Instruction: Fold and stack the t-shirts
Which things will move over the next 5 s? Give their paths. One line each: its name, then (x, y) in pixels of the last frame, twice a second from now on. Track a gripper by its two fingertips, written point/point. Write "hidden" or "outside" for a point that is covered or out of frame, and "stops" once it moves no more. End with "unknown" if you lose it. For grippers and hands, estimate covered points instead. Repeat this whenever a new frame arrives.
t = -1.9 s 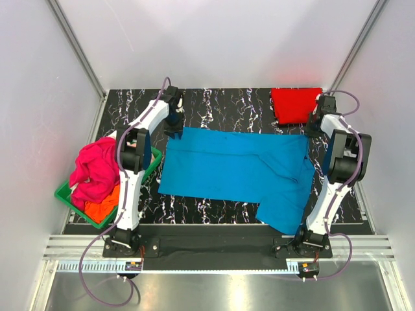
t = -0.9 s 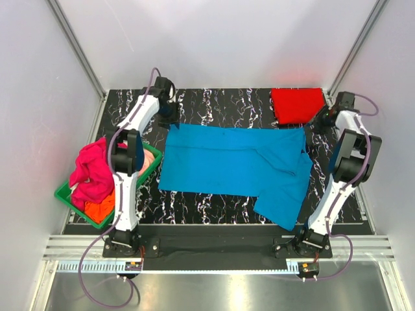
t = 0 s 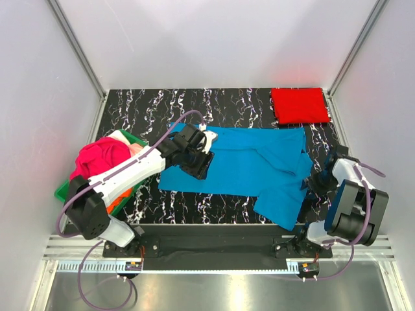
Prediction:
blue t-shirt: (243, 167) (243, 167) (247, 168) (250, 168) (250, 167) (252, 166) (252, 161) (251, 155) stops
robot's left gripper: (197, 173)/(206, 178) (195, 171)/(205, 177) (182, 178)/(191, 184) (174, 191)/(183, 197) (179, 197)/(179, 197) (182, 178)/(182, 178) (179, 164)/(179, 164) (181, 158)/(181, 158) stops
robot's right gripper: (302, 190)/(306, 197) (306, 194)/(306, 194) (316, 188)/(316, 188) (315, 185)/(315, 185) (316, 182)/(316, 182) (315, 181)/(315, 181) (316, 169)/(316, 169) (317, 156)/(317, 156) (314, 153)/(316, 158) (305, 178)/(307, 184) (303, 183)/(306, 190)

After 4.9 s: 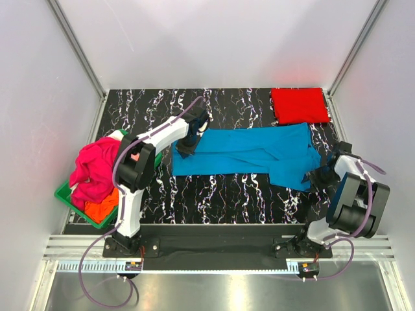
blue t-shirt: (250, 154) (250, 153) (248, 151) (247, 150) (246, 150) stops
robot's left gripper: (184, 157)/(184, 157) (184, 157)/(184, 157) (183, 157)/(183, 157) (181, 156)/(181, 156) (179, 155)/(179, 155) (179, 152)/(179, 152) (176, 153)/(177, 154) (175, 151)/(178, 153) (175, 151)/(180, 153) (191, 136)/(198, 139) (191, 147)/(199, 149)
robot's right gripper: (303, 183)/(306, 190) (305, 188)/(305, 188) (312, 167)/(312, 167) (313, 147)/(313, 147) (310, 140)/(310, 140) (300, 135)/(300, 135) (299, 127)/(299, 127) (290, 131)/(290, 131) (282, 125)/(282, 125) (279, 122)/(279, 122) (276, 122)/(276, 122)

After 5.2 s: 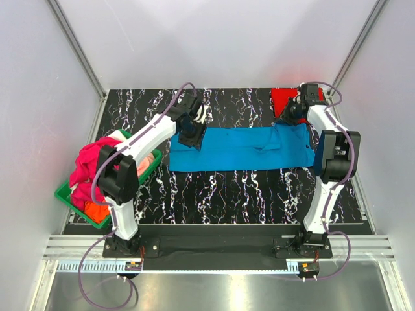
robot's left gripper: (192, 147)/(200, 149) (192, 153)/(199, 154) (185, 159)/(193, 161) (184, 160)/(192, 161) (200, 142)/(211, 144) (210, 151)/(219, 152) (207, 155)/(216, 156) stops
robot's right gripper: (275, 122)/(276, 122) (287, 130)/(289, 132) (302, 156)/(303, 157) (306, 162)/(308, 164) (291, 137)/(295, 142) (280, 144)/(285, 150) (280, 143)/(284, 150) (277, 146)/(280, 153) (277, 151)/(277, 151) (270, 151)/(270, 151) (273, 147)/(274, 149)

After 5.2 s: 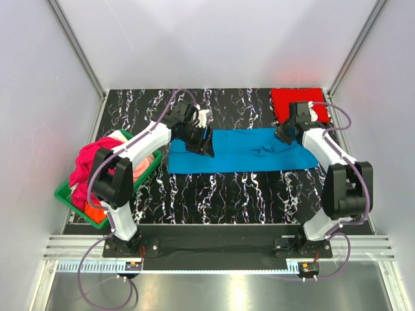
blue t-shirt: (243, 150) (243, 150) (243, 150) (240, 155) (238, 161) (238, 161) (238, 161) (233, 166) (226, 172) (215, 172) (207, 162)
robot's left gripper: (204, 154)/(214, 156) (201, 158)/(211, 159) (192, 167)/(202, 168) (191, 177)/(202, 178) (197, 211)/(209, 214) (195, 170)/(201, 171) (190, 162)/(197, 163) (187, 167)/(194, 168) (184, 187)/(193, 189) (179, 184)/(190, 186) (188, 178)/(198, 181)
robot's right gripper: (276, 136)/(276, 136) (267, 150)/(267, 150) (269, 149)/(269, 149) (279, 134)/(280, 135) (284, 144)/(286, 146) (281, 150)/(283, 152) (280, 149)/(282, 151) (280, 149)/(282, 151) (274, 148)/(276, 150) (250, 141)/(252, 142) (230, 121)/(232, 123)

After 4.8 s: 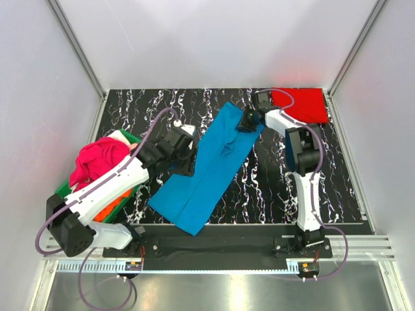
blue t-shirt: (207, 168) (208, 155) (216, 156) (226, 157) stops
robot's left gripper: (182, 169)/(193, 171) (198, 186)/(207, 189) (210, 196)/(218, 200) (246, 197)/(253, 200) (231, 194)/(239, 197) (235, 209)/(242, 211) (237, 212)/(238, 212) (233, 211)/(233, 211) stops
robot's right gripper: (237, 130)/(239, 131) (227, 113)/(229, 115) (230, 107)/(234, 109) (265, 116)/(270, 119) (264, 169)/(268, 171) (264, 167)/(268, 170) (264, 167)/(268, 170) (264, 167)/(268, 170) (259, 190)/(259, 190) (254, 206)/(254, 206) (251, 212)/(251, 212)

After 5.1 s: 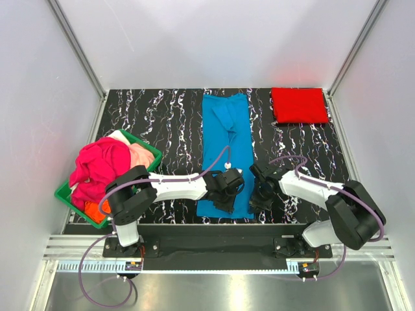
blue t-shirt: (227, 157) (227, 157) (227, 157) (228, 157) (228, 157) (227, 155) (227, 153) (227, 146) (227, 137) (226, 133) (226, 132)
robot's left gripper: (231, 212)/(232, 212) (227, 204)/(234, 206) (195, 207)/(202, 208) (195, 213)/(202, 213) (200, 214)/(200, 214) (202, 213)/(202, 213) (205, 212)/(205, 212) (209, 181)/(209, 181) (209, 151)/(209, 151) (205, 135)/(205, 135) (205, 131)/(205, 131)
robot's right gripper: (250, 212)/(250, 212) (251, 205)/(253, 206) (253, 213)/(257, 214) (256, 218)/(260, 220) (256, 217)/(260, 218) (258, 217)/(258, 217) (255, 207)/(255, 207) (252, 178)/(252, 178) (250, 146)/(250, 146) (250, 129)/(250, 129) (251, 129)/(251, 129)

